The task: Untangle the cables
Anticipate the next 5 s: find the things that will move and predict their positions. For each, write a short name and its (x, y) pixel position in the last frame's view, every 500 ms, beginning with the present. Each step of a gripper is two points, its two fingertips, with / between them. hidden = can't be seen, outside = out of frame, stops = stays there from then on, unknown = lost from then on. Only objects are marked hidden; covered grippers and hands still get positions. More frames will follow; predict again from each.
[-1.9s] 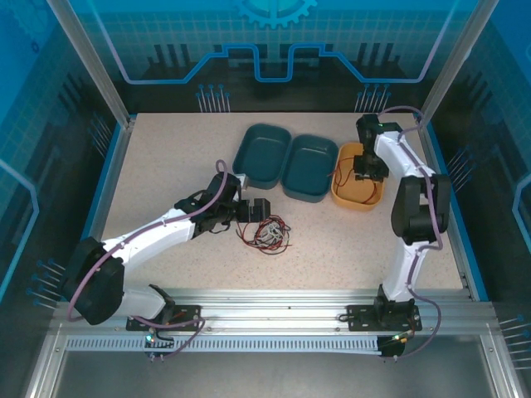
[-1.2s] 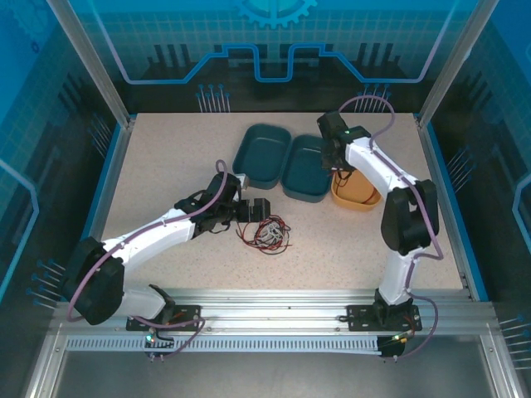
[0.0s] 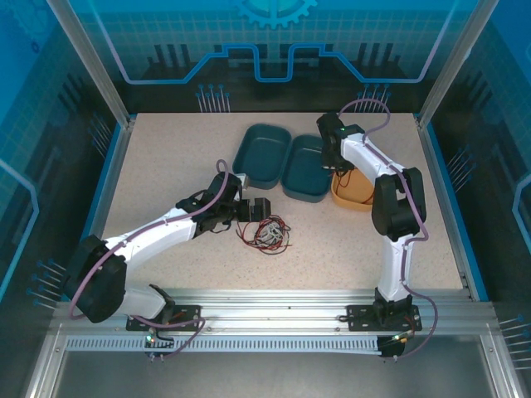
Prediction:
robot's left gripper: (240, 209)/(266, 208) (241, 209)/(266, 208) (241, 209)/(267, 208) (241, 209)/(267, 209) (239, 202)/(265, 202) (231, 199)/(258, 196) (220, 210)/(244, 200) (221, 220)/(244, 209) stops
robot's right gripper: (337, 167)/(339, 167) (342, 173)/(343, 173) (347, 177)/(348, 177) (346, 182)/(346, 182) (348, 169)/(359, 170) (332, 180)/(343, 181) (288, 211)/(295, 210) (279, 214)/(283, 214) (277, 218)/(281, 218) stops

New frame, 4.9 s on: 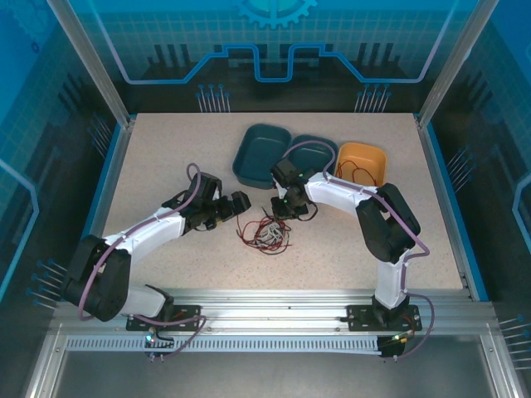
red cable: (262, 231) (262, 231) (262, 228) (262, 224) (266, 218) (274, 207) (283, 194) (308, 175) (360, 156) (372, 161) (366, 171)
robot's right gripper: (279, 219)/(282, 218) (279, 219)/(282, 218) (280, 220)/(282, 220) (279, 210)/(279, 210) (276, 194)/(277, 194) (282, 180)/(282, 180) (300, 167)/(301, 167) (327, 149)/(328, 149) (392, 127)/(393, 127) (401, 132)/(402, 132) (393, 160)/(394, 160)

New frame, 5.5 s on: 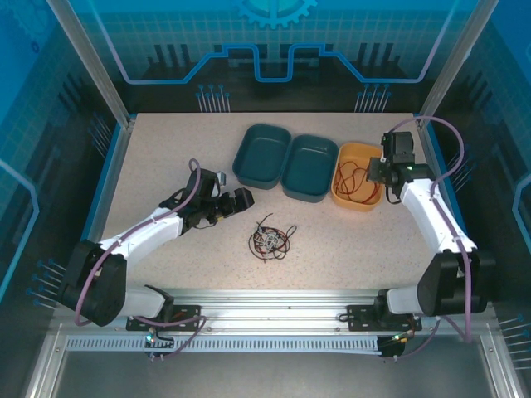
robot's left gripper: (229, 211)/(251, 201) (229, 209)/(251, 200) (229, 209)/(251, 200) (229, 209)/(251, 200) (231, 210)/(253, 201) (242, 226)/(266, 224) (246, 234)/(266, 232) (251, 237)/(263, 235) stops
robot's right gripper: (380, 169)/(381, 170) (370, 168)/(370, 168) (363, 176)/(363, 176) (363, 170)/(372, 171) (353, 170)/(364, 171) (306, 222)/(317, 222) (294, 238)/(303, 239) (295, 242)/(303, 243) (292, 242)/(300, 243) (280, 236)/(287, 237) (281, 238)/(287, 239)

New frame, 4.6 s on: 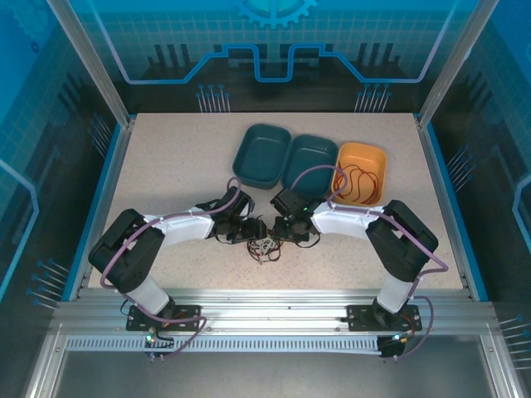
red cable: (265, 245) (266, 246) (268, 247) (267, 247) (265, 248) (263, 250) (265, 249) (274, 245) (283, 240) stops
robot's left gripper: (251, 238)/(264, 236) (253, 237)/(259, 236) (254, 236)/(257, 236) (254, 236)/(257, 236) (254, 236)/(258, 235) (254, 236)/(258, 235) (253, 235)/(259, 233) (248, 228)/(252, 227) (244, 227)/(252, 225) (241, 224)/(266, 221) (241, 228)/(265, 225)
robot's right gripper: (279, 236)/(286, 236) (282, 239)/(287, 239) (284, 238)/(289, 238) (285, 240)/(291, 241) (283, 243)/(290, 243) (279, 247)/(288, 247) (282, 247)/(289, 247) (314, 246)/(315, 246) (316, 241)/(317, 241) (303, 222)/(304, 222) (294, 200)/(294, 200)

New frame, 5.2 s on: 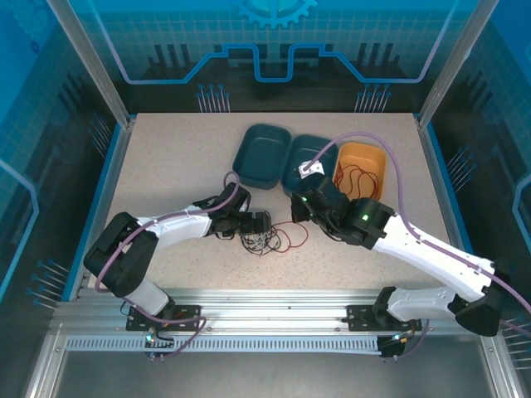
red cable: (285, 237) (284, 237) (283, 237) (281, 237) (280, 236) (280, 235) (279, 214) (277, 188) (289, 172) (332, 156) (377, 149)
robot's left gripper: (241, 229)/(265, 227) (240, 231)/(264, 228) (239, 231)/(263, 227) (239, 231)/(263, 227) (239, 231)/(263, 226) (240, 231)/(260, 227) (241, 231)/(259, 228) (241, 232)/(259, 229) (241, 232)/(260, 229) (238, 226)/(263, 221) (232, 212)/(259, 208)
robot's right gripper: (298, 194)/(298, 194) (301, 223)/(314, 222) (298, 243)/(313, 244) (294, 239)/(306, 240) (297, 240)/(303, 242) (301, 232)/(302, 232) (291, 200)/(291, 200) (298, 170)/(299, 170) (316, 145)/(317, 145) (364, 132)/(365, 132) (408, 123)/(409, 123)

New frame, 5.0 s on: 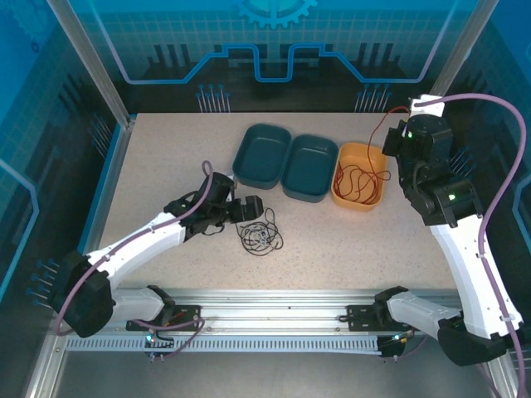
red cable: (377, 149) (370, 148) (371, 157) (367, 165) (363, 174) (358, 182) stops
robot's left gripper: (232, 212)/(258, 207) (222, 202)/(249, 197) (216, 201)/(242, 195) (217, 200)/(243, 195) (220, 204)/(246, 198) (221, 205)/(247, 199) (221, 204)/(247, 198) (216, 208)/(242, 199) (215, 213)/(240, 204) (221, 227)/(244, 216) (227, 230)/(247, 219)
robot's right gripper: (409, 123)/(409, 123) (404, 119)/(405, 119) (402, 128)/(402, 128) (380, 159)/(380, 159) (367, 182)/(367, 182) (358, 185)/(371, 187) (354, 175)/(382, 179) (329, 193)/(361, 194) (287, 216)/(316, 209) (264, 222)/(281, 219) (262, 216)/(272, 215)

